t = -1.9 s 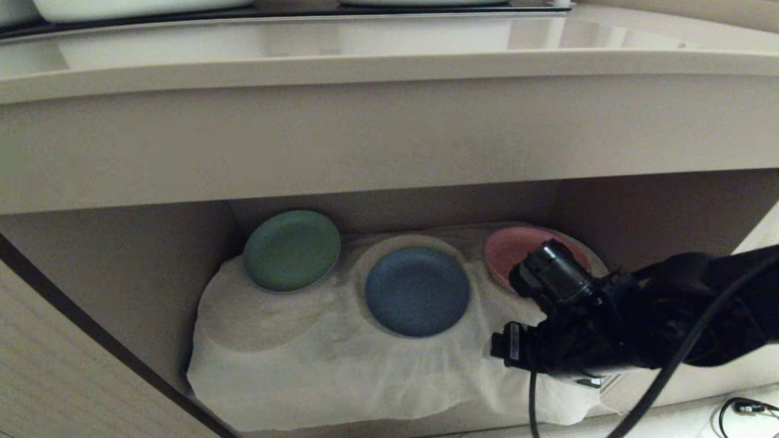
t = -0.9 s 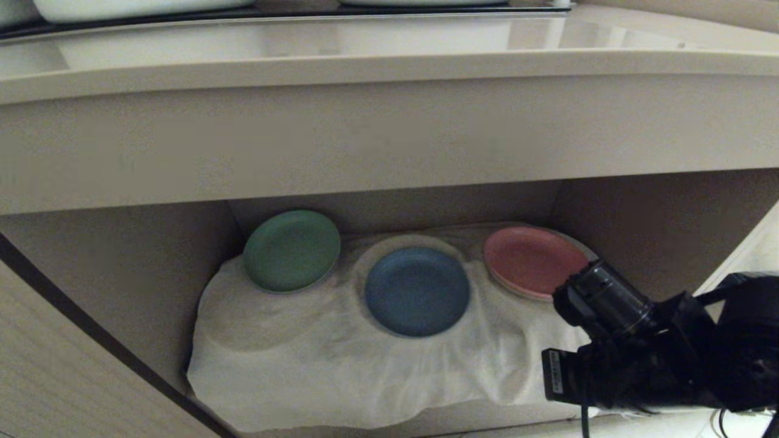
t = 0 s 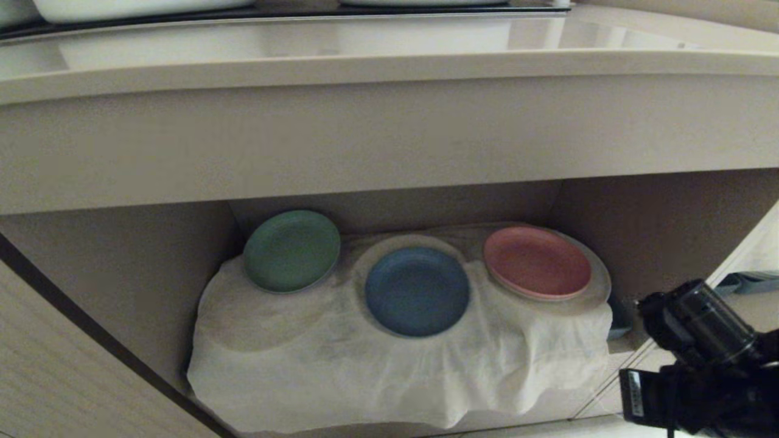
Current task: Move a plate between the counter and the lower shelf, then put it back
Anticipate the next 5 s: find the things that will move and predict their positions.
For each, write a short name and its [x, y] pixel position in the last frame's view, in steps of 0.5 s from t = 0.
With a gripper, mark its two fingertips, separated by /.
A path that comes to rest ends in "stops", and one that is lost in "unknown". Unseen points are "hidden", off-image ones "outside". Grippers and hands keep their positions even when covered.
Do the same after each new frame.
robot's right gripper: [630, 400]/[633, 401] [709, 380]/[712, 381] [752, 397]/[756, 397] outside outside outside outside outside outside outside [760, 414]/[763, 412]

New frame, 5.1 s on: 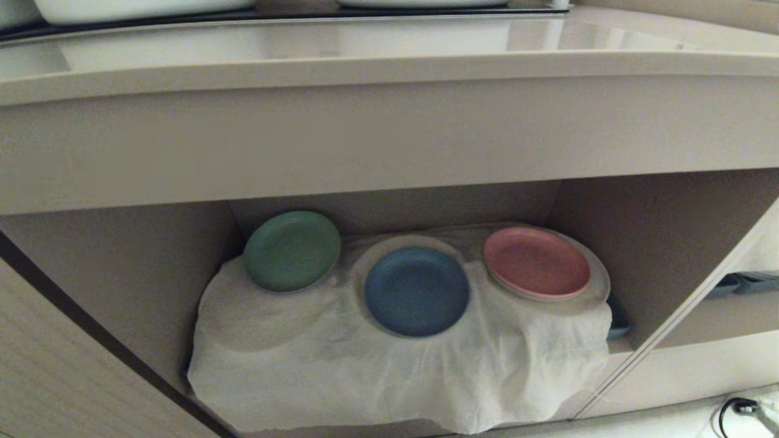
robot's right gripper: [758, 411]/[760, 409] [713, 404]/[715, 402] [652, 421]/[653, 418] [578, 382]/[579, 380] [525, 350]/[526, 348] [485, 322]/[486, 321] [472, 318]/[473, 318] [457, 310]/[468, 307] [440, 313]/[474, 304] [434, 311]/[477, 300] [429, 301]/[476, 293]

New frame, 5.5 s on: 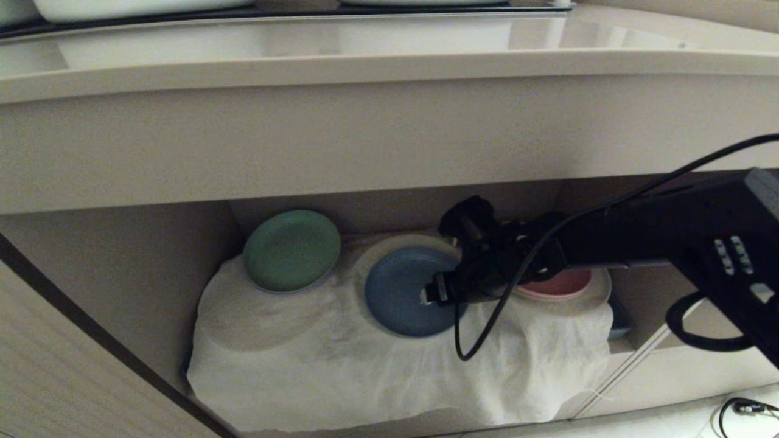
blue plate: [417, 292] [417, 292] [417, 292] [413, 293] [397, 301] [401, 304] [411, 311] [427, 328] [443, 342] [454, 350] [464, 356]
robot's right gripper: [422, 300]/[470, 294] [421, 302]/[470, 295] [423, 303]/[472, 296] [433, 304]/[464, 299] [447, 301]/[450, 301] [451, 303]/[454, 302] [464, 313]/[467, 312] [479, 320]/[482, 319] [497, 325]/[500, 325] [507, 331]/[510, 330] [522, 343]/[525, 343]

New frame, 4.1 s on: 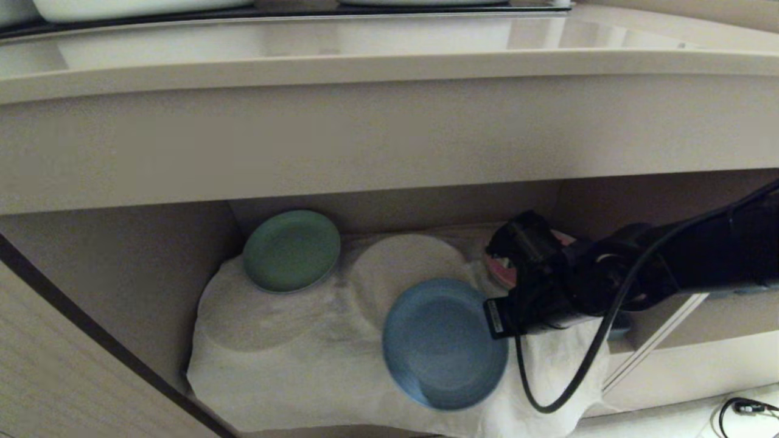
blue plate: [446, 344] [456, 350] [466, 356] [486, 367] [513, 381] [544, 402] [574, 427] [594, 437] [605, 437] stops
robot's right gripper: [498, 326]/[502, 326] [508, 332]/[512, 332] [524, 344]/[527, 344] [543, 359]/[547, 359] [576, 380]/[580, 381] [614, 401]/[618, 402] outside outside outside stops

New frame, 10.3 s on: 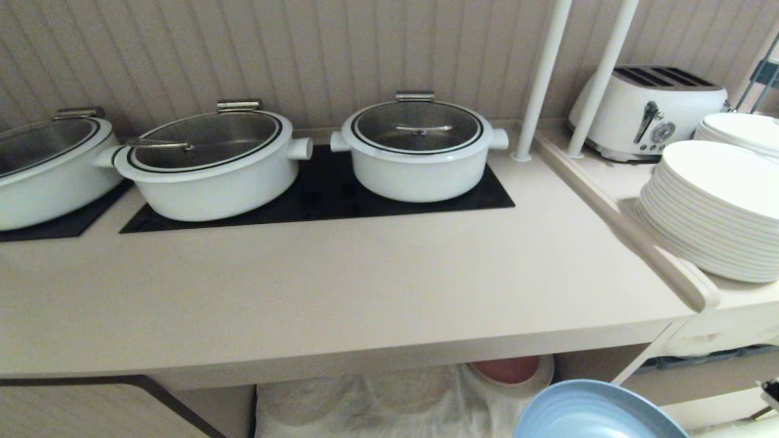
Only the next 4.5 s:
blue plate: [606, 437] [604, 437] [601, 437] [600, 437] [598, 437] [589, 437] [574, 428] [541, 376] [499, 335] [468, 315]
robot's right gripper: outside outside outside outside outside outside outside [621, 386]/[625, 387] [563, 333]/[566, 334] [521, 313]/[524, 314]

